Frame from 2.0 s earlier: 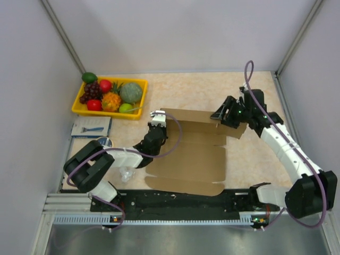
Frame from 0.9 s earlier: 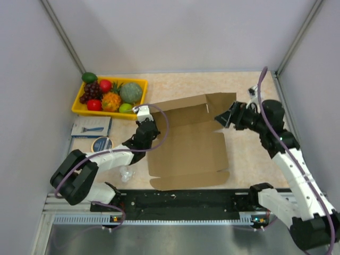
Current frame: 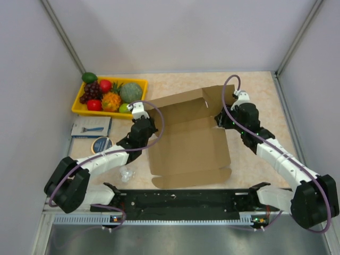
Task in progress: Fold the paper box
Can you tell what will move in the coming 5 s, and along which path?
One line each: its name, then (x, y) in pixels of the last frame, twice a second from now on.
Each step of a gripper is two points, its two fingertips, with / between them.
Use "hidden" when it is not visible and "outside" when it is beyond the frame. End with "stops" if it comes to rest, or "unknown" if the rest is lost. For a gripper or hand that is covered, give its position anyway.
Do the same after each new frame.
brown cardboard box: (191, 137) (191, 136) (192, 137) (186, 136) (183, 141) (177, 147) (182, 144) (184, 142) (187, 141) (188, 140) (188, 143)
robot's left gripper: (152, 118)/(152, 118) (153, 117)/(153, 117) (155, 118)/(155, 118) (155, 116)/(155, 116) (159, 116)/(159, 116) (160, 117)/(160, 117) (157, 116)/(157, 116) (156, 117)/(156, 117) (155, 116)/(155, 116) (151, 119)/(151, 119) (152, 119)/(152, 119)
robot's right gripper: (215, 117)/(221, 117) (211, 119)/(212, 119) (200, 121)/(212, 118) (226, 102)/(238, 99) (226, 106)/(231, 99) (206, 120)/(211, 112) (200, 119)/(209, 113) (197, 117)/(208, 110) (206, 105)/(208, 104) (205, 101)/(207, 101) (207, 113)/(221, 107)

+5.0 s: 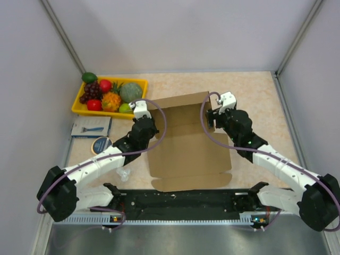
brown cardboard box: (188, 143) (188, 141) (193, 138) (193, 141) (191, 144) (192, 146) (186, 146) (183, 145) (182, 145) (182, 147) (182, 152)
robot's left gripper: (152, 119)/(152, 119) (153, 118)/(153, 118) (152, 120)/(162, 120) (152, 125)/(165, 129) (154, 126)/(165, 131) (158, 127)/(167, 130) (150, 125)/(150, 125) (143, 123)/(154, 122) (142, 125)/(154, 125) (153, 120)/(153, 120) (158, 122)/(158, 122)
robot's right gripper: (207, 113)/(221, 107) (204, 105)/(214, 102) (212, 99)/(212, 99) (209, 101)/(209, 101) (206, 104)/(206, 104) (207, 104)/(207, 104) (203, 110)/(203, 110) (206, 110)/(206, 110) (206, 111)/(206, 111) (208, 114)/(208, 114) (212, 122)/(212, 122)

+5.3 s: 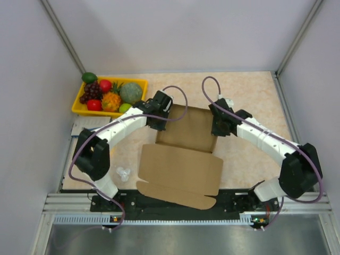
robot's left gripper: (160, 129)/(160, 129) (161, 136)/(161, 136) (160, 136)/(162, 136) (156, 127)/(166, 129) (157, 127)/(160, 128) (156, 128)/(159, 129) (158, 128)/(158, 128) (151, 127)/(163, 130) (144, 133)/(156, 134) (145, 150)/(155, 149) (145, 148)/(154, 146)
robot's right gripper: (215, 133)/(215, 133) (214, 141)/(214, 141) (213, 141)/(215, 141) (210, 139)/(211, 139) (208, 139)/(210, 139) (208, 137)/(212, 137) (211, 136)/(211, 136) (206, 136)/(214, 135) (201, 127)/(214, 123) (210, 153)/(223, 154) (213, 164)/(223, 168)

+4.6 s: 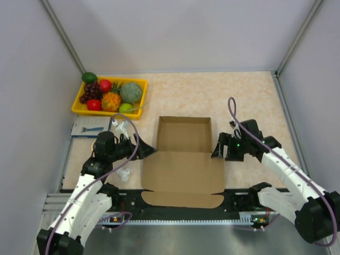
brown cardboard box: (183, 164) (183, 164) (183, 164) (183, 164) (183, 164) (183, 164) (183, 164) (183, 164) (181, 163) (179, 150) (180, 136)
small clear plastic bag with white parts: (124, 174) (124, 174) (124, 174) (124, 174) (123, 173) (132, 157) (164, 133) (174, 136) (173, 135) (178, 126) (183, 117)
robot's left gripper: (147, 151)/(156, 150) (144, 148)/(153, 146) (117, 163)/(130, 149) (115, 177)/(128, 164) (122, 178)/(131, 167) (120, 157)/(125, 152) (162, 126)/(170, 122) (160, 132)/(178, 127) (153, 159)/(162, 156) (137, 159)/(151, 149) (140, 172)/(151, 156)
robot's right gripper: (212, 157)/(224, 159) (213, 165)/(223, 169) (219, 148)/(230, 152) (218, 151)/(228, 154) (216, 150)/(226, 153) (216, 150)/(225, 153) (216, 151)/(226, 154) (217, 155)/(227, 159) (214, 165)/(221, 169) (211, 163)/(211, 163) (209, 151)/(209, 151)

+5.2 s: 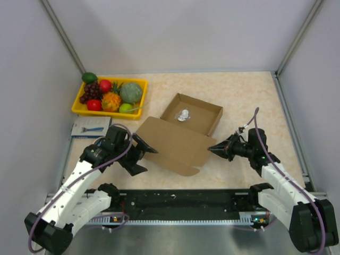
brown cardboard box: (181, 134) (185, 131) (184, 129) (178, 130) (180, 124) (188, 123) (189, 126) (187, 127) (186, 127) (187, 127) (189, 126)
small clear plastic bag with white parts: (183, 115) (186, 116) (211, 125) (204, 150) (200, 149) (191, 148) (187, 148) (185, 148) stops
robot's left gripper: (147, 169)/(157, 152) (156, 152)/(159, 148) (151, 138)/(151, 138) (136, 128)/(136, 128) (148, 115)/(148, 115) (180, 106)/(180, 106) (187, 109)/(194, 109) (168, 115)/(178, 120) (151, 140)/(161, 151) (167, 144)/(178, 157) (166, 137)/(173, 142)
robot's right gripper: (209, 148)/(209, 148) (209, 151)/(209, 151) (211, 152)/(219, 157) (215, 133)/(229, 137) (211, 137)/(218, 139) (202, 141)/(208, 145) (197, 139)/(204, 144) (198, 137)/(209, 142) (187, 128)/(197, 129) (204, 116)/(217, 113) (209, 112)/(219, 112)

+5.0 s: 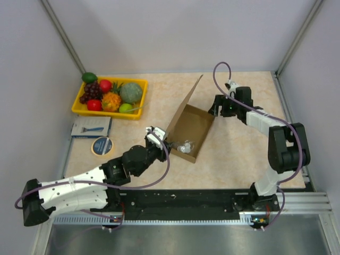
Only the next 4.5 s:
brown cardboard box: (189, 126) (189, 125) (188, 124) (188, 125) (188, 123) (187, 121) (187, 117) (186, 114) (186, 108) (187, 108)
small clear plastic bag with white parts: (184, 147) (184, 146) (172, 134) stops
robot's left gripper: (166, 137)/(173, 142) (160, 134)/(170, 138) (149, 122)/(162, 124) (152, 115)/(167, 120) (152, 111)/(166, 116) (137, 110)/(152, 113) (138, 109)/(151, 112) (148, 99)/(152, 100) (151, 100)/(152, 100) (152, 100)/(152, 100)
robot's right gripper: (209, 112)/(220, 111) (210, 114)/(213, 114) (214, 132)/(216, 133) (215, 125)/(226, 127) (219, 109)/(232, 104) (213, 104)/(224, 97) (213, 99)/(222, 94) (214, 97)/(220, 94) (218, 96)/(224, 94) (219, 93)/(228, 88)

